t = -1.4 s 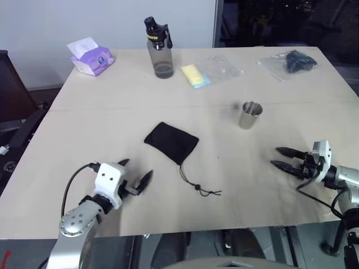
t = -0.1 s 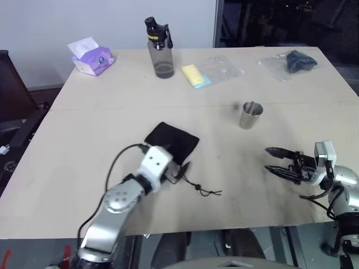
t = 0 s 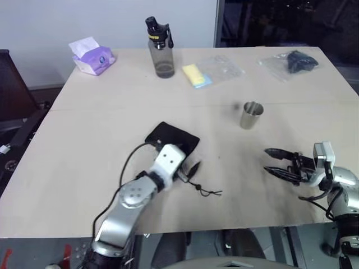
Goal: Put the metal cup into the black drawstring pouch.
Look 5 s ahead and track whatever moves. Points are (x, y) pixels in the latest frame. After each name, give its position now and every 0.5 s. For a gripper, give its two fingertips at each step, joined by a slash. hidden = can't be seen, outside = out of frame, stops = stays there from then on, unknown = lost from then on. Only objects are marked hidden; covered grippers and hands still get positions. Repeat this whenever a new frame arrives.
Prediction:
black drawstring pouch: (173, 142) (171, 139) (168, 137) (168, 136) (166, 135) (166, 134) (171, 131) (178, 127) (184, 124) (192, 122) (195, 119)
metal cup: (251, 115) (252, 115) (252, 115) (253, 115) (251, 115) (251, 115) (253, 115) (256, 118) (249, 119) (223, 114) (217, 115)
left gripper: (182, 145)/(201, 161) (176, 139)/(193, 153) (171, 134)/(185, 144) (173, 135)/(184, 143) (169, 137)/(183, 146) (169, 134)/(183, 143) (172, 127)/(185, 136) (177, 120)/(189, 129) (186, 117)/(194, 125) (199, 113)/(204, 119) (207, 114)/(210, 119)
right gripper: (264, 150)/(263, 168) (266, 135)/(262, 151) (268, 120)/(262, 135) (268, 118)/(261, 133) (263, 149)/(261, 167) (261, 157)/(259, 175) (259, 129)/(254, 148) (260, 110)/(250, 130) (249, 116)/(240, 126) (217, 115)/(212, 124) (214, 117)/(211, 126)

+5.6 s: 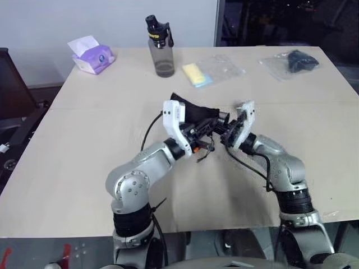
black drawstring pouch: (195, 114) (204, 126) (211, 133) (216, 125) (217, 126) (215, 120) (215, 110) (220, 98) (229, 96) (229, 101) (230, 99)
metal cup: (213, 116) (212, 123) (215, 129) (219, 126) (221, 127) hidden hidden hidden hidden hidden hidden
left gripper: (215, 117)/(217, 120) (219, 115)/(222, 119) (219, 113)/(222, 117) (216, 109)/(219, 113) (217, 110)/(220, 113) (216, 108)/(218, 112) (213, 106)/(215, 109) (203, 105)/(208, 108) (173, 89)/(183, 93) (196, 31)/(210, 36) (223, 41)/(235, 50)
right gripper: (217, 120)/(213, 127) (207, 131)/(204, 138) (210, 131)/(207, 140) (235, 107)/(228, 126) (215, 145)/(209, 157) (212, 137)/(208, 147) (224, 118)/(221, 123) (248, 84)/(246, 88) (240, 33)/(238, 39) (231, 20)/(228, 25) (226, 11)/(224, 17)

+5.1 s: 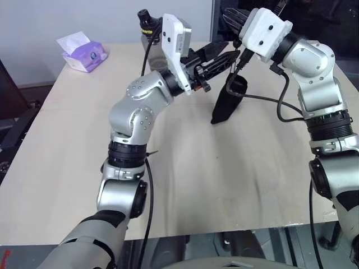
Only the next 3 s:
black drawstring pouch: (230, 99) (225, 104) (220, 106) (220, 91) (230, 107) (234, 140) (236, 147)
left gripper: (229, 43)/(240, 52) (231, 42)/(239, 49) (231, 42)/(235, 47) (227, 72)/(231, 76) (199, 46)/(215, 61) (155, 71)/(179, 93) (151, 143)/(169, 158)
right gripper: (225, 9)/(223, 15) (219, 11)/(216, 18) (215, 10)/(213, 17) outside outside (247, 89)/(241, 100) (267, 128)/(261, 142)

